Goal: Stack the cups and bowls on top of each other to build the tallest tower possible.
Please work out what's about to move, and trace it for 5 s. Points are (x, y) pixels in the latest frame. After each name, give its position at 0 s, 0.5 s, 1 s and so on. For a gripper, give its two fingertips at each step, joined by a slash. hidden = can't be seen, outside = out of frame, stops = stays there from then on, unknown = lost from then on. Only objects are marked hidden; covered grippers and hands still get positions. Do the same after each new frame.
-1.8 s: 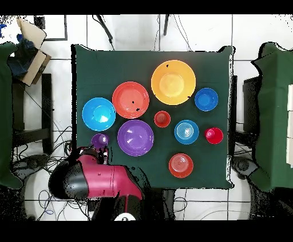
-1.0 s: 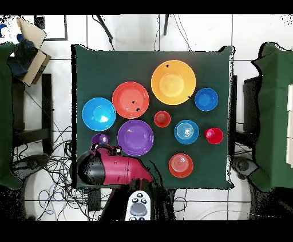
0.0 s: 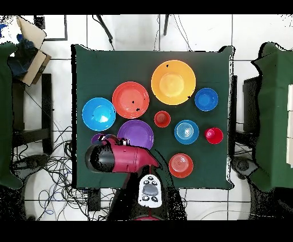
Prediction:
gripper: (112, 135)/(121, 137) (118, 131)/(128, 134) (129, 138)/(138, 140) (130, 144)/(139, 145) (131, 150)/(140, 150) (134, 151)/(143, 152) (134, 150)/(143, 151) (134, 150)/(143, 151) (136, 149)/(145, 150) (139, 142)/(148, 143) (138, 132)/(147, 133)

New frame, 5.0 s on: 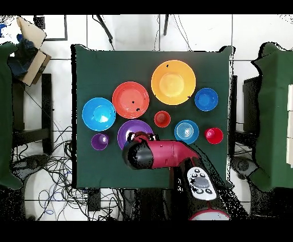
gripper: (138, 132)/(147, 133) (140, 132)/(149, 133) (145, 125)/(153, 126) (150, 115)/(159, 116) (151, 114)/(159, 115) (150, 118)/(158, 119) (148, 120)/(156, 121) (147, 120)/(156, 121) (149, 120)/(157, 121) (151, 124)/(159, 125) (151, 126)/(159, 127)

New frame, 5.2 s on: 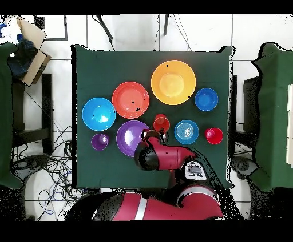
orange-red cup: (162, 123) (163, 124) (163, 123) (160, 121) (160, 120) (161, 122) (160, 124) (159, 130) (162, 133) (168, 137) (172, 140)
gripper: (151, 126)/(159, 127) (153, 125)/(162, 126) (152, 124)/(161, 125) (150, 121)/(158, 123) (149, 119)/(157, 121) (152, 120)/(152, 120) (151, 121)/(151, 121) (150, 127)/(150, 127) (154, 131)/(154, 131) (161, 134)/(161, 134) (163, 136)/(163, 136)

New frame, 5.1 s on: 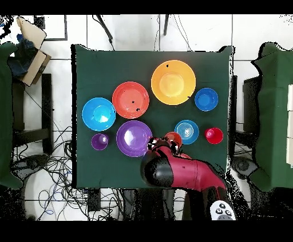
orange-red cup: (173, 141) (177, 145) (182, 147) (183, 145) (185, 139) (185, 135) (184, 135) (184, 138) (188, 140) (192, 141) (190, 137)
small light blue bowl: (186, 132) (186, 132) (186, 132) (186, 132) (186, 132) (186, 132) (186, 132) (186, 132) (184, 134) (184, 136) (182, 137)
gripper: (165, 137)/(165, 137) (168, 141)/(168, 141) (174, 142)/(174, 142) (174, 139)/(174, 139) (176, 133)/(176, 133) (176, 130)/(176, 130) (174, 132)/(174, 132) (175, 135)/(175, 135) (180, 139)/(180, 139) (184, 139)/(184, 139) (180, 133)/(180, 133)

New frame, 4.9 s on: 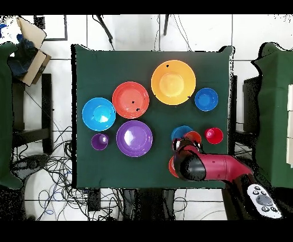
orange-red cup: (192, 140) (183, 132) (177, 130) (175, 132) (180, 136) (183, 137) stops
small light blue bowl: (183, 137) (181, 136) (178, 132) (176, 131) (176, 131) (177, 133) stops
gripper: (183, 136)/(183, 136) (174, 129)/(174, 129) (167, 127)/(167, 127) (164, 131)/(164, 131) (170, 134)/(170, 134) (174, 135)/(174, 135) stops

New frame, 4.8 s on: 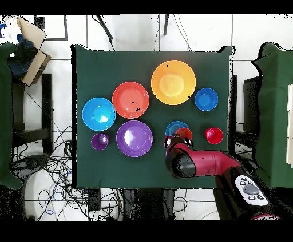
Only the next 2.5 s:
gripper: (174, 133)/(174, 133) (172, 133)/(172, 133) (168, 132)/(177, 133) (169, 131)/(178, 132) stops

